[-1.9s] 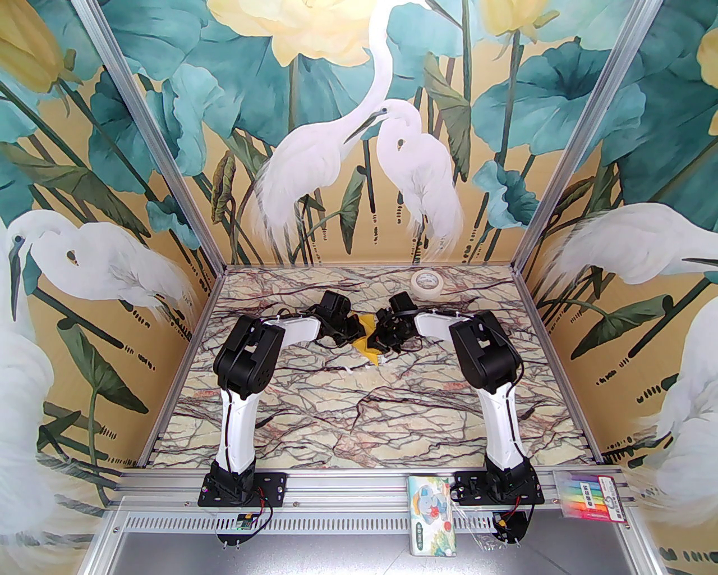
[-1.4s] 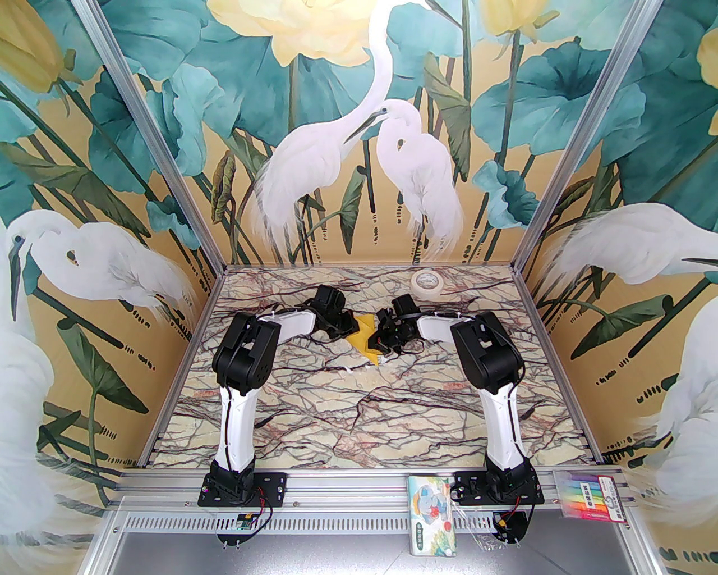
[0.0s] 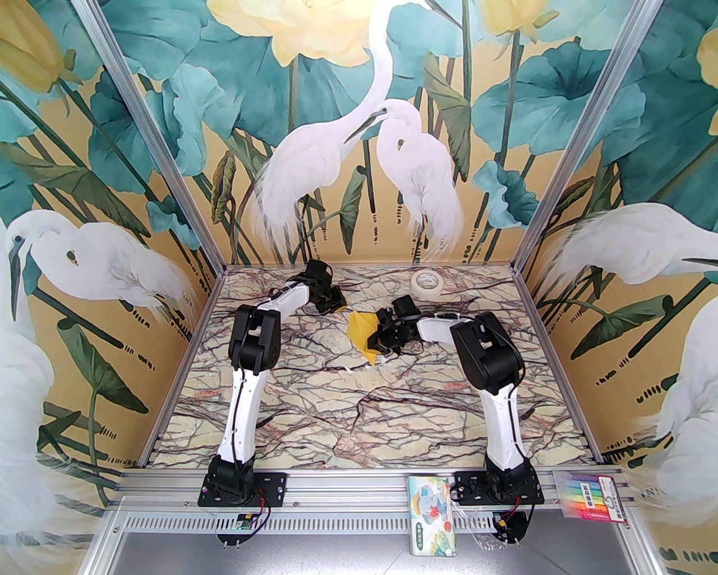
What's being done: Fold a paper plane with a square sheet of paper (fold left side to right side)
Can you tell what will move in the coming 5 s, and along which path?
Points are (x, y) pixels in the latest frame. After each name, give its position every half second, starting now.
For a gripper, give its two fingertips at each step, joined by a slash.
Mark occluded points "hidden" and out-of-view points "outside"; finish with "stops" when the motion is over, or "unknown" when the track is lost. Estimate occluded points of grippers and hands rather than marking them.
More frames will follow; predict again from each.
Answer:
yellow folded paper: (363, 335) (363, 335) (363, 335) (363, 335) (364, 335) (364, 335) (365, 335) (366, 333) (357, 334) (348, 335) (352, 338)
left gripper: (347, 305)/(342, 311) (346, 304)/(341, 311) (345, 303)/(340, 310) (344, 302)/(339, 310) (350, 315)/(339, 329) (355, 329)/(339, 349) (363, 330)/(347, 349) (368, 331)/(362, 338) (359, 332)/(356, 335) stops
right gripper: (367, 346)/(369, 349) (367, 346)/(369, 349) (367, 346)/(369, 349) (367, 346)/(369, 349) (372, 343)/(374, 347) (377, 341)/(379, 344) (378, 340)/(380, 344) (379, 341)/(381, 345) (391, 337)/(393, 341) (400, 333)/(403, 337) (387, 333)/(390, 337)

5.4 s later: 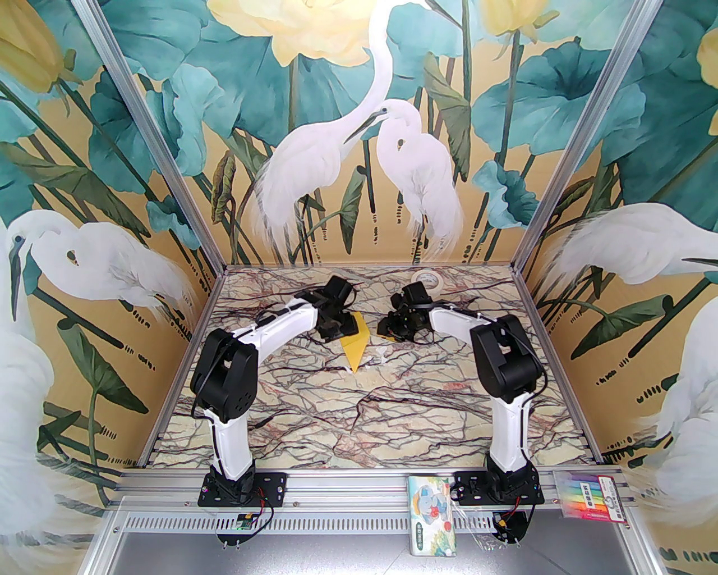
left gripper: (358, 331)/(355, 335) (358, 337)/(355, 340) (358, 342)/(355, 344) (358, 347)/(355, 349) (359, 347)/(355, 349) (360, 346)/(357, 349) (361, 351)/(358, 354) (362, 358)/(359, 361) (362, 366)/(359, 368) (361, 372)/(357, 375) (359, 377)/(356, 381)
right gripper: (377, 332)/(380, 337) (372, 332)/(377, 340) (368, 332)/(374, 342) (363, 332)/(371, 345) (365, 336)/(369, 342) (365, 338)/(367, 342) stops

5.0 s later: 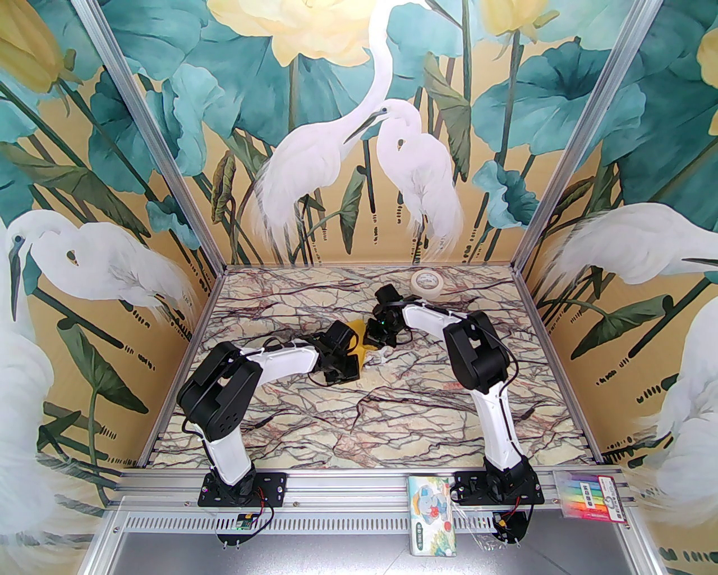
left gripper: (359, 377)/(356, 381) (356, 364)/(353, 367) (353, 349)/(350, 352) stops

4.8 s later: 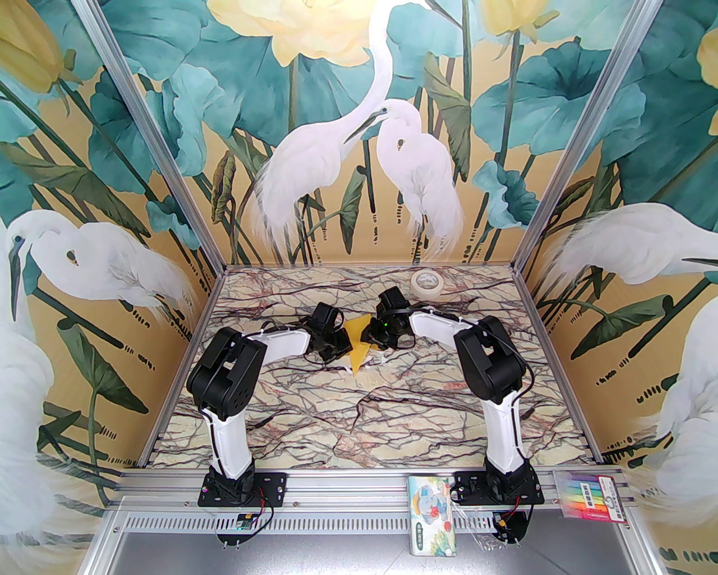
right gripper: (360, 338)/(374, 349) (364, 334)/(372, 342) (366, 331)/(370, 335) (359, 329)/(362, 333) (354, 329)/(358, 332) (352, 328)/(355, 332) (351, 329)/(355, 332) stops

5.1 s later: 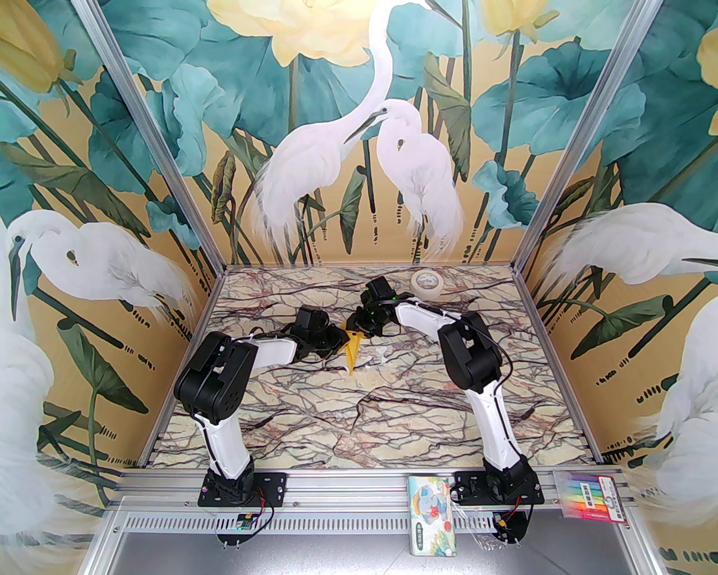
right gripper: (346, 329)/(349, 332) (347, 333)/(350, 337) (348, 337)/(351, 341) (349, 342)/(351, 346) (350, 347)/(352, 350) (350, 350)/(352, 353) (350, 352)/(352, 355) stops

